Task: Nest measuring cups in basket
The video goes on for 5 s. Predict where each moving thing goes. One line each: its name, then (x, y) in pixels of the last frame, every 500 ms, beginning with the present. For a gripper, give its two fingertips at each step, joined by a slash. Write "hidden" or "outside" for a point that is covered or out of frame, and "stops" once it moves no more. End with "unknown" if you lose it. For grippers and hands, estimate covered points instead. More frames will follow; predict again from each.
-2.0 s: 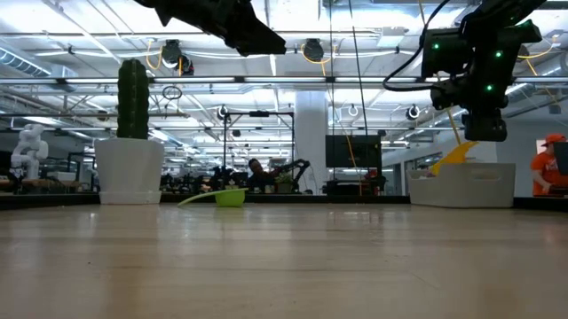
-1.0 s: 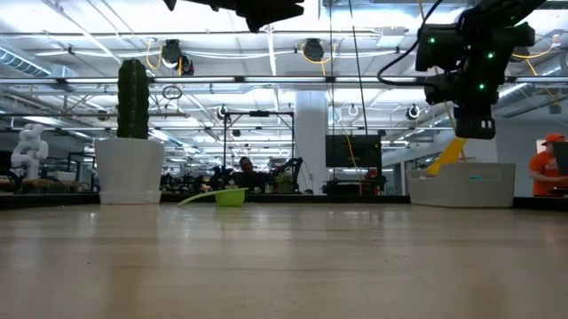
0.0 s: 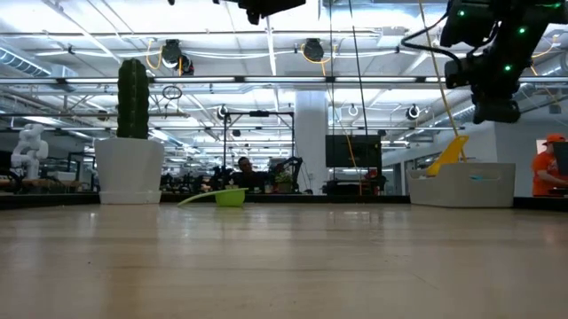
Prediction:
yellow measuring cup: (444, 162) (444, 162) (444, 162) (444, 162) (443, 161) (442, 155) (440, 139) (438, 145) (437, 151) (442, 159) (442, 158)
robot's left gripper: outside (301, 16)/(303, 8) (295, 28)/(297, 23) (295, 27)/(297, 22) (297, 21)/(299, 16) (297, 20)/(299, 15) (297, 17)/(300, 12) stops
robot's right gripper: (475, 119)/(475, 119) (472, 122)/(471, 114) (458, 129)/(453, 120) (458, 139)/(454, 129) (456, 145)/(455, 142) (451, 131)/(451, 131) (452, 114)/(452, 113) (446, 120)/(446, 120) (446, 129)/(446, 129) (448, 134)/(447, 128) (451, 129)/(451, 128)

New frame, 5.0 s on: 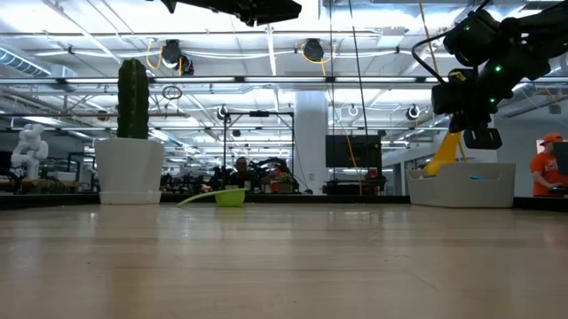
yellow measuring cup: (442, 158) (437, 144) (440, 149) (443, 154) (445, 166) (446, 180) stops
robot's left gripper: (298, 14)/(300, 10) (298, 14)/(300, 10) (298, 11)/(301, 8) (298, 11)/(301, 8) (298, 11)/(301, 8) (296, 10)/(298, 6) (292, 10)/(295, 6) (290, 10)/(292, 5) (278, 23)/(278, 18) (279, 19)/(280, 13) (279, 19)/(280, 13)
robot's right gripper: (451, 129)/(451, 128) (446, 111)/(446, 111) (442, 122)/(442, 122) (448, 123)/(447, 117) (452, 125)/(451, 116) (450, 113)/(450, 103) (411, 63)/(419, 60) (355, 90)/(360, 90) (414, 114)/(420, 112) (436, 155)/(441, 154) (441, 176)/(442, 176)

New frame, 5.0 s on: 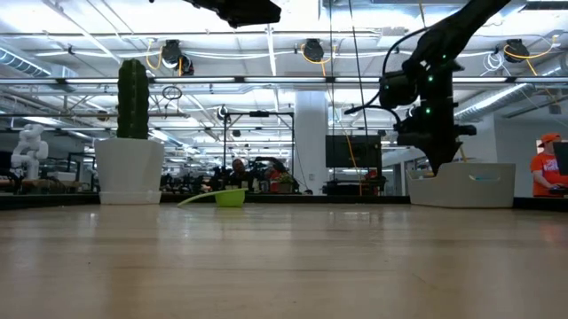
robot's left gripper: (279, 19)/(280, 13) (278, 19)/(279, 13) (271, 16)/(271, 10) (270, 17)/(270, 11) (256, 46)/(258, 39) (204, 110)/(205, 113) (169, 160)/(171, 166) (185, 171)/(192, 177) (205, 166)/(211, 169) (202, 173)/(207, 177) (196, 185)/(201, 191)
robot's right gripper: (441, 176)/(442, 176) (455, 175)/(455, 175) (464, 171)/(464, 171) (441, 161)/(441, 161) (402, 136)/(402, 136) (391, 131)/(391, 131) (385, 122)/(385, 122) (372, 108)/(372, 108) stops

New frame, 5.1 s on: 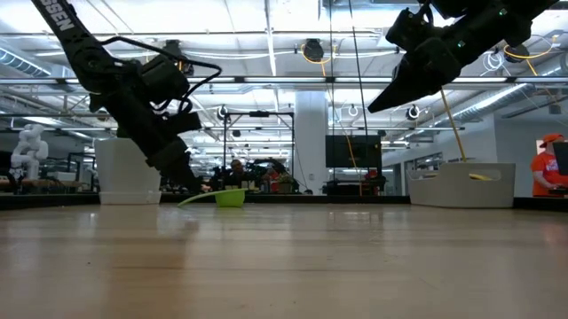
green measuring cup: (223, 198) (225, 197) (234, 199) (238, 200) (238, 200) (238, 200) (240, 198) (255, 172) (281, 113) (302, 52) (312, 43)
robot's left gripper: (196, 185)/(201, 190) (201, 197)/(205, 202) (211, 196)/(214, 198) (222, 190)/(223, 191) (204, 191)/(202, 195) (199, 188)/(187, 202) (203, 196)/(197, 202) (218, 195)/(218, 195) (263, 119)/(263, 119) (291, 53)/(291, 53) (298, 41)/(298, 40)
robot's right gripper: (372, 108)/(372, 108) (367, 101)/(367, 101) (367, 101)/(367, 101) (367, 101)/(367, 101) (367, 102)/(367, 102) (367, 102)/(367, 102) (367, 102)/(367, 102) (367, 102)/(367, 102) (368, 104)/(368, 104) (356, 65)/(357, 65) (356, 33)/(361, 25)

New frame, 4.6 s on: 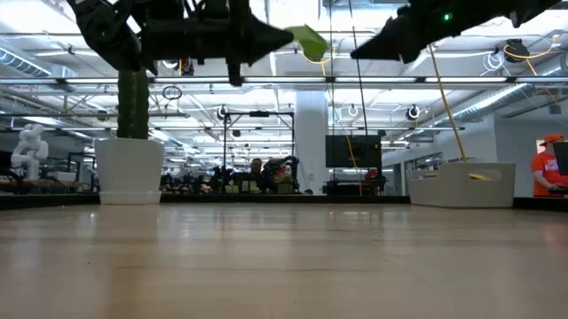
green measuring cup: (306, 40) (314, 44) (317, 54) (319, 63) (323, 68) (327, 70) (341, 55) (358, 47) (362, 39) (359, 36) (355, 45)
robot's left gripper: (293, 39)/(293, 39) (298, 39)/(299, 39) (300, 44)/(300, 44) (301, 51)/(301, 51) (301, 54)/(302, 50) (271, 53)/(273, 39) (254, 56)/(252, 49) (291, 23)/(287, 14) (337, 4)/outside (351, 21)/(352, 12) (362, 27)/(362, 27)
robot's right gripper: (354, 54)/(355, 53) (354, 40)/(357, 31) (334, 64)/(336, 55) (334, 77)/(334, 73) (332, 82)/(332, 82) (340, 86)/(340, 86) (350, 71)/(349, 71) (376, 46)/(376, 46) (385, 40)/(385, 40) (377, 34)/(377, 34) (373, 46)/(373, 46)

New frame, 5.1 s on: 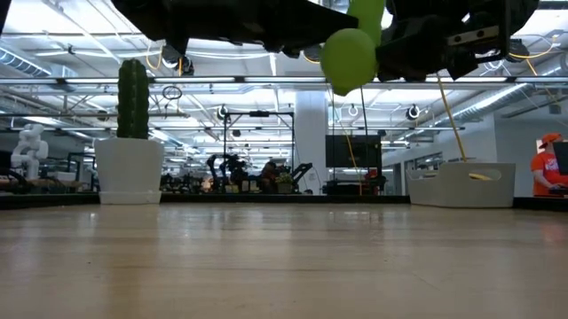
green measuring cup: (354, 47) (306, 39) (277, 64) (277, 82) (282, 90) (284, 100) (286, 102) (291, 106) (316, 104) (378, 96) (417, 111)
robot's left gripper: (358, 29)/(358, 28) (305, 26)/(305, 26) (272, 58)/(272, 59) (287, 63)/(287, 63) (286, 84)/(286, 84) (289, 90)/(289, 90) (292, 90)/(292, 90) (296, 77)/(302, 81) (256, 67)/(260, 66) stops
robot's right gripper: (367, 50)/(367, 50) (342, 60)/(337, 64) (343, 48)/(347, 47) (341, 29)/(346, 28) (331, 49)/(336, 44) (320, 75)/(324, 69) (320, 76)/(321, 75) (324, 84)/(324, 84) (345, 73)/(345, 73) (405, 65)/(405, 65) (441, 83)/(441, 83)

